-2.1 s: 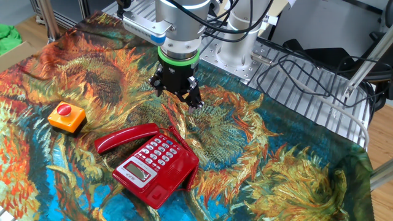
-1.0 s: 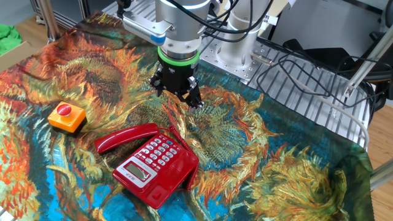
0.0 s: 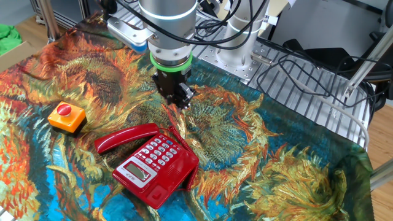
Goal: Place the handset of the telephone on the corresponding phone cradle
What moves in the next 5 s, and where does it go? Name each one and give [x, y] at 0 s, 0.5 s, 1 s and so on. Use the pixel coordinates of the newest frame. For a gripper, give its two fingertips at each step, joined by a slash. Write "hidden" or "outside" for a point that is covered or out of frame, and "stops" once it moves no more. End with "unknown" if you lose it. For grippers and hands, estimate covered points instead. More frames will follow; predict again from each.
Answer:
gripper: [181, 110]/[169, 102] [176, 106]/[174, 105] [171, 112]/[171, 112] [162, 124]/[159, 120] [152, 131]/[146, 121] [141, 135]/[136, 124] [135, 140]/[129, 124] [134, 142]/[128, 126] [131, 142]/[126, 126] [132, 143]/[127, 127] [133, 146]/[126, 125]

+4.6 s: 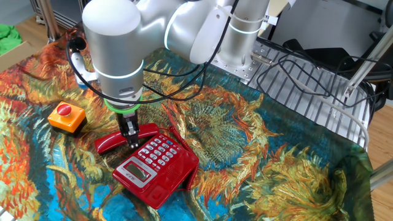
red telephone handset: [126, 136] [126, 136] [126, 137] [126, 137] [125, 134] [128, 131] [139, 136] [155, 147] [167, 156] [171, 161] [172, 163]
gripper: [132, 143]/[127, 127] [133, 146]/[126, 125] [133, 144]/[127, 128] [132, 142]/[127, 130] [132, 137]/[126, 126] [136, 132]/[128, 123] [151, 140]/[141, 130] [167, 152]/[158, 140] [178, 159]/[168, 148] [181, 164]/[170, 153] [182, 166]/[171, 155]

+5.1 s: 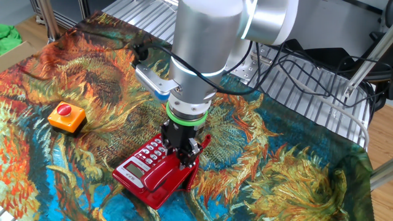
red telephone handset: [172, 164] [172, 166] [172, 168] [172, 169] [172, 170] stops
gripper: [182, 167]/[171, 156] [183, 169]/[172, 158] [183, 172]/[172, 161] stops

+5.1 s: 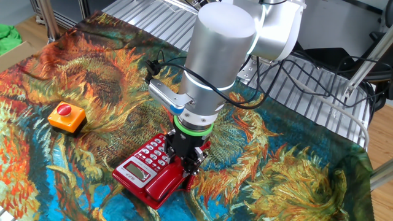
gripper: [185, 174]/[173, 164] [186, 179]/[172, 165] [192, 181]/[168, 157] [190, 179]/[170, 158] [194, 180]/[176, 161] [193, 182]/[182, 169] [191, 179]/[191, 179] stops

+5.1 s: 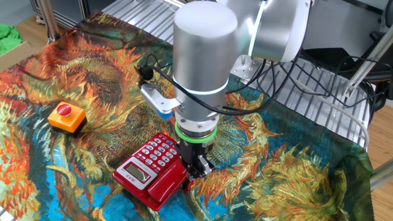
gripper: [193, 178]/[193, 178] [192, 180]/[192, 180] [188, 181]/[188, 181] [184, 182]/[184, 182] [182, 184]/[182, 184] [178, 189]/[178, 189] [181, 184]/[181, 184] [184, 175]/[184, 175] [180, 172]/[180, 172] [173, 176]/[173, 176] [173, 179]/[173, 179]

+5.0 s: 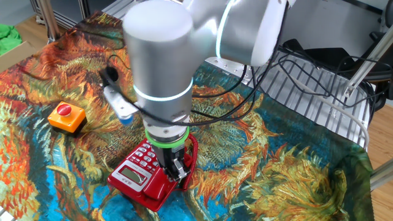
gripper: [173, 179]/[173, 179] [172, 173]/[172, 173] [163, 169]/[163, 169] [160, 155]/[160, 155] [166, 148]/[166, 148] [168, 147]/[168, 147] [168, 149]/[168, 149] [168, 150]/[168, 150] [170, 151]/[170, 151] [173, 151]/[173, 151] [173, 150]/[173, 150]

